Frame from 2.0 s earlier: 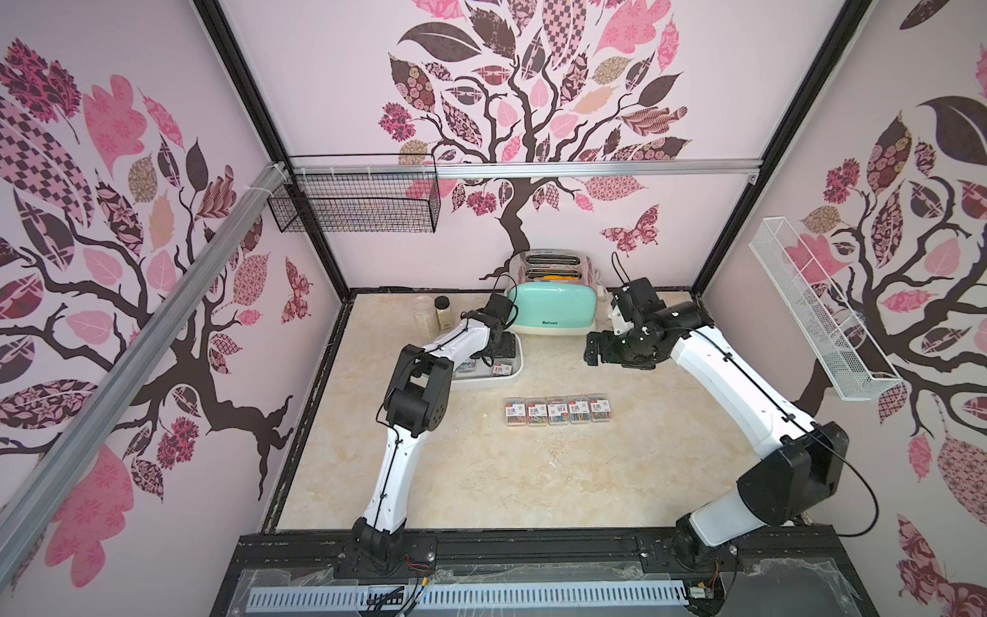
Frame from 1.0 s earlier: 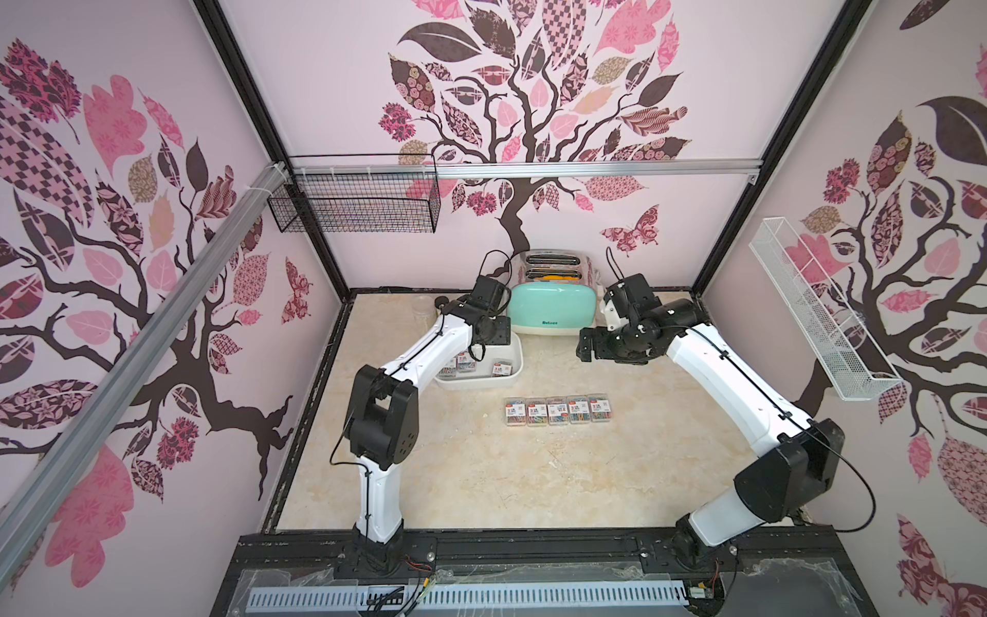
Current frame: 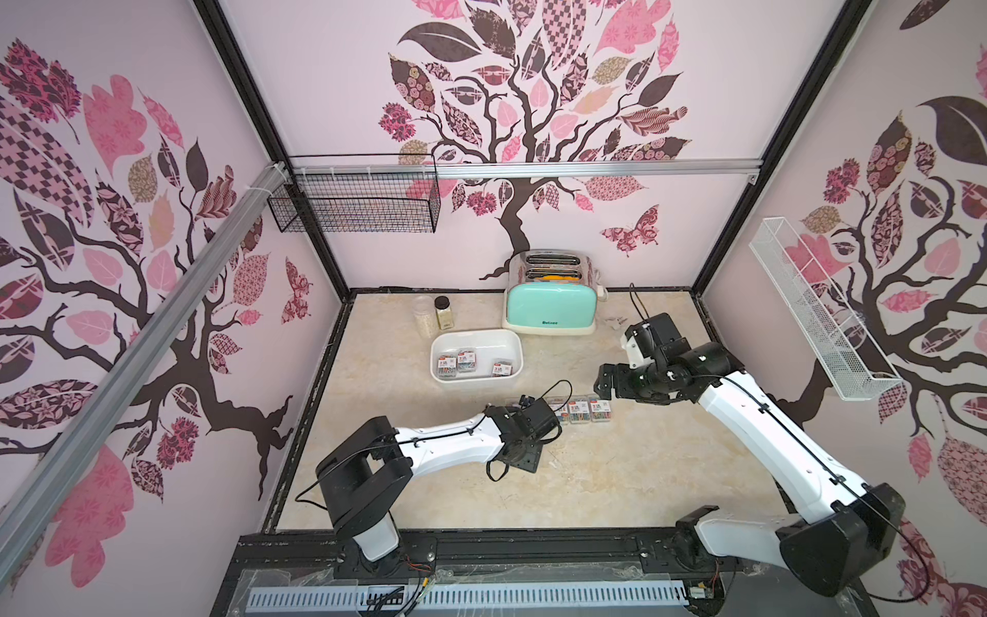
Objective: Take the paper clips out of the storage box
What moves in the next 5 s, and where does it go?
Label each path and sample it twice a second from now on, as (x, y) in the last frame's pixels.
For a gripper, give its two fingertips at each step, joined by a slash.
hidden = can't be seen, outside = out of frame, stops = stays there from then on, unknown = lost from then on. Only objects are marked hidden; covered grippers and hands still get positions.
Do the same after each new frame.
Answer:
robot's left gripper: (504, 450)/(531, 459) (512, 457)/(543, 468) (497, 436)/(536, 445) (452, 378)/(492, 373) (437, 380)/(477, 371) (427, 383)/(468, 373) (423, 384)/(463, 373) (422, 385)/(463, 374) (423, 385)/(464, 373) (432, 383)/(472, 373) (445, 383)/(483, 375)
robot's right gripper: (594, 388)/(634, 393) (598, 389)/(638, 393) (601, 389)/(641, 393) (553, 433)/(585, 421) (522, 471)/(548, 445) (513, 472)/(536, 443) (519, 474)/(536, 452) (521, 471)/(534, 454) (526, 461)/(540, 446) (578, 394)/(596, 389) (613, 390)/(633, 387)

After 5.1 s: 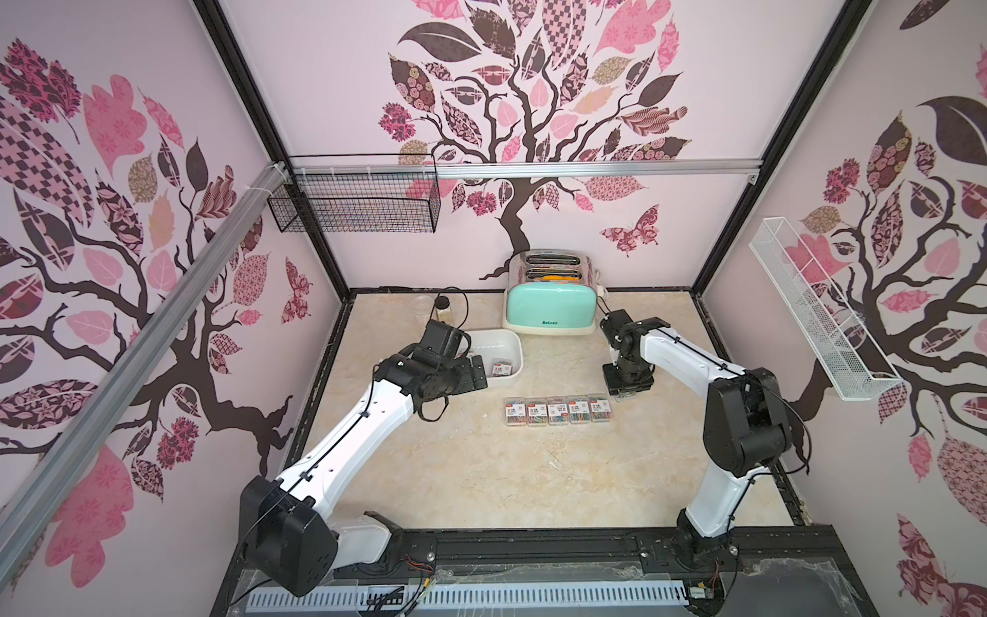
robot's left gripper: (445, 383)/(484, 375) (448, 383)/(486, 375) (451, 380)/(489, 373) (453, 380)/(490, 373) (456, 381)/(494, 375) (460, 379)/(498, 373) stops
robot's right gripper: (614, 393)/(633, 390) (615, 404)/(635, 403) (617, 406)/(637, 405) (615, 407)/(637, 406) (614, 408)/(639, 407) (631, 391)/(655, 394) (639, 396)/(662, 400) (636, 404)/(659, 408) (634, 403)/(659, 407) stops

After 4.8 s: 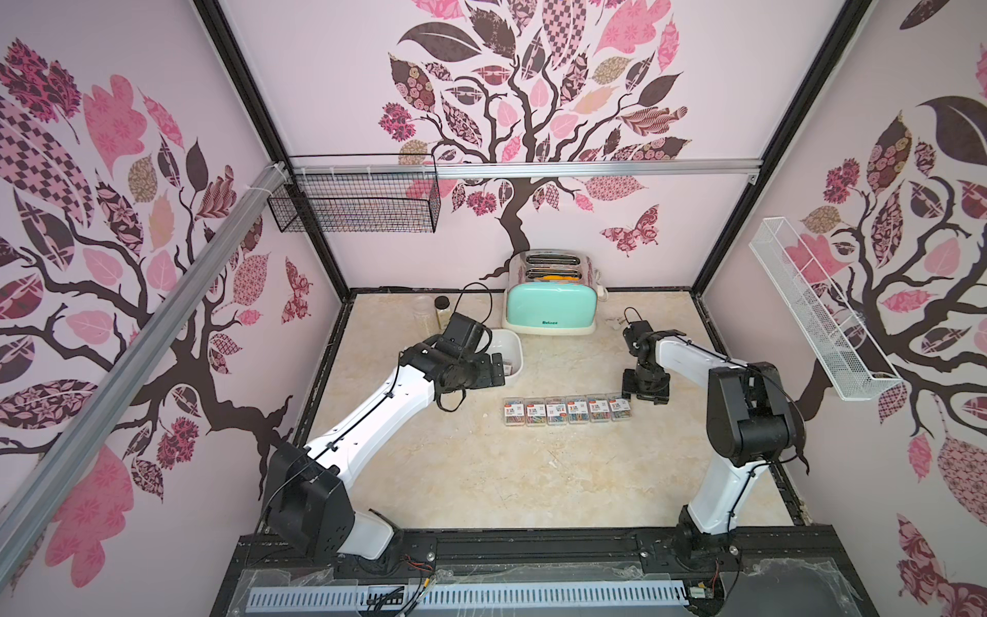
robot's left gripper: (464, 378)/(502, 373) (464, 368)/(501, 363) (454, 361)/(487, 358) (457, 355)/(486, 353) (455, 359)/(484, 358) (459, 361)/(483, 360) (464, 359)/(482, 358) (465, 347)/(483, 346) (462, 350)/(482, 347) (459, 406)/(480, 404) (473, 420)/(492, 419)
robot's right gripper: (629, 399)/(654, 403) (628, 381)/(659, 386) (601, 368)/(640, 373) (594, 361)/(633, 363) (593, 358)/(631, 359) (592, 356)/(631, 358) (590, 357)/(629, 358) (588, 358)/(627, 359) (588, 358)/(626, 359) (581, 370)/(619, 370) (582, 374)/(621, 374)

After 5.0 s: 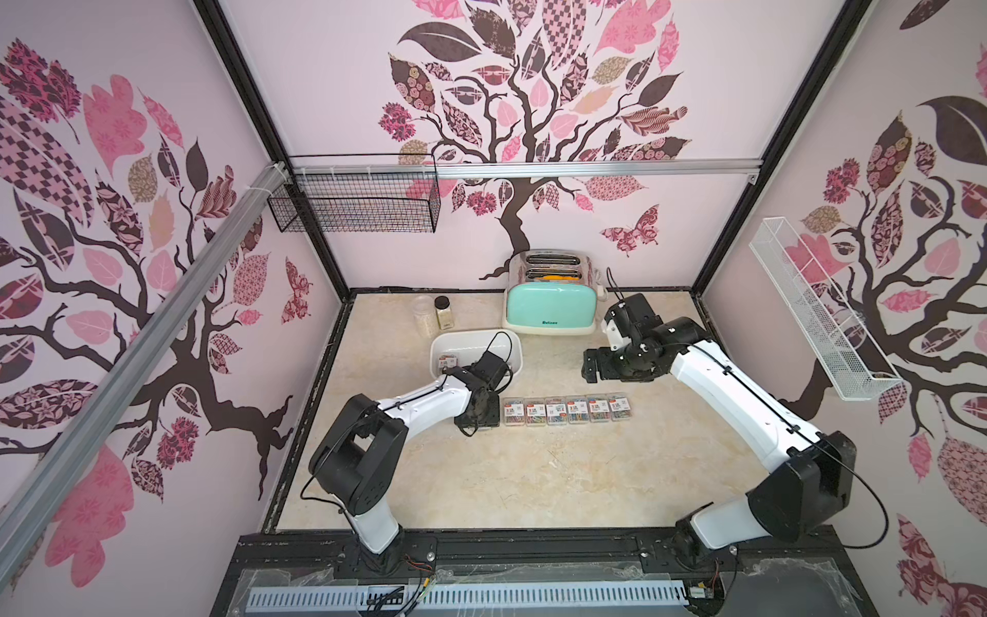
robot's left gripper: (473, 420)/(492, 419) (476, 416)/(497, 416) (473, 416)/(500, 416) (455, 402)/(477, 400) (450, 410)/(470, 409) (453, 408)/(473, 407) (460, 410)/(480, 409) (460, 410)/(481, 410) (458, 410)/(481, 409) (451, 367)/(487, 365) (441, 361)/(475, 360)
robot's right gripper: (582, 374)/(621, 374) (583, 374)/(621, 374) (583, 374)/(621, 374) (580, 375)/(619, 375) (580, 376)/(618, 375) (579, 376)/(618, 375) (579, 375)/(618, 375) (579, 375)/(617, 375) (578, 376)/(616, 375) (570, 367)/(608, 366) (567, 361)/(605, 359)

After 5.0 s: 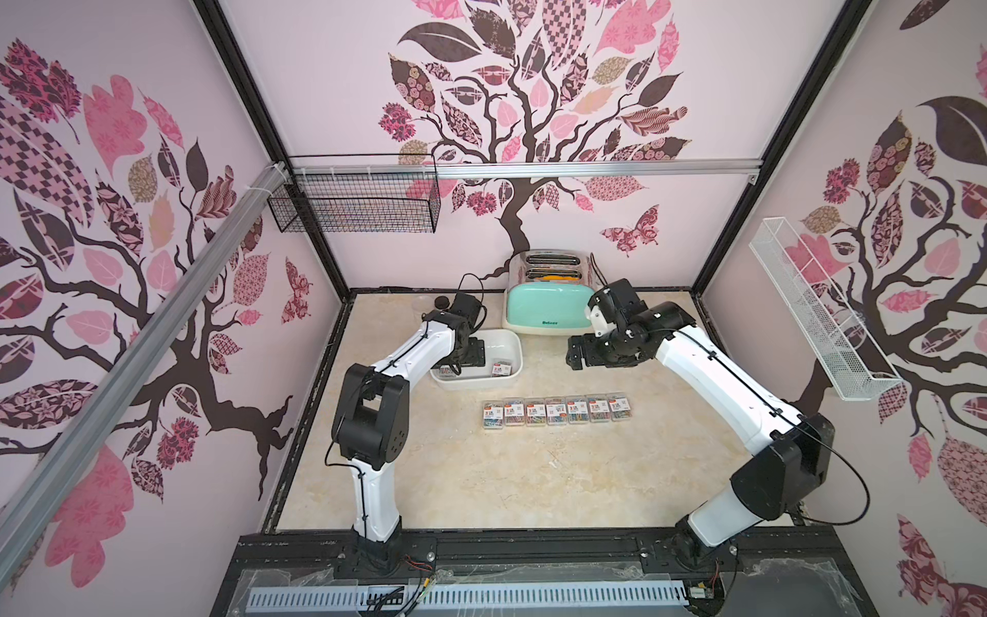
box of pinkish paper clips: (501, 369) (501, 369) (501, 369) (501, 369) (501, 369) (499, 368) (497, 367) (490, 353) hidden (517, 455) (518, 456)
robot's left gripper: (441, 361)/(475, 360) (454, 363)/(487, 363) (477, 365)/(510, 366) (484, 365)/(512, 365) (483, 361)/(502, 362) (477, 365)/(502, 366) (480, 367)/(498, 367) (479, 345)/(498, 345) (484, 395)/(505, 396) (504, 443)/(528, 445) (511, 446)/(538, 449)
robot's right gripper: (567, 361)/(605, 359) (564, 361)/(602, 359) (563, 358)/(600, 355) (562, 360)/(599, 357) (560, 355)/(597, 352) (559, 356)/(596, 352) (558, 356)/(595, 352) (558, 355)/(595, 352) (570, 372)/(608, 371) (576, 394)/(613, 395) (578, 392)/(615, 394)

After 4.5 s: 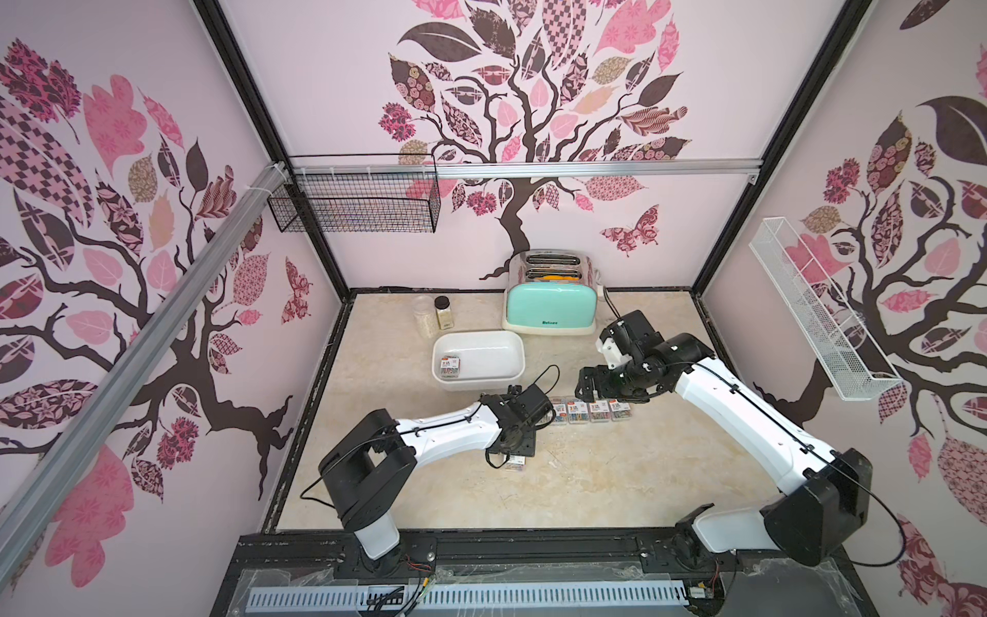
box of pinkish paper clips: (517, 455) (518, 456) (519, 457) (520, 458) (520, 458) (521, 458) (524, 458) hidden (626, 381) (642, 383) (650, 391)
robot's left gripper: (504, 443)/(528, 445) (511, 446)/(538, 449) (481, 416)/(521, 415) (447, 394)/(490, 392) (431, 405)/(476, 401) (432, 405)/(476, 401) (434, 405)/(478, 401) (442, 400)/(486, 397) (461, 387)/(504, 387) (467, 383)/(509, 384) (469, 380)/(509, 381)
robot's right gripper: (576, 394)/(613, 395) (578, 392)/(615, 393) (578, 402)/(616, 403) (524, 451)/(562, 448) (503, 458)/(541, 459) (509, 456)/(535, 456) (513, 455)/(533, 454) (545, 420)/(564, 417) (607, 380)/(626, 379) (629, 379)/(649, 380) (641, 387)/(661, 388)

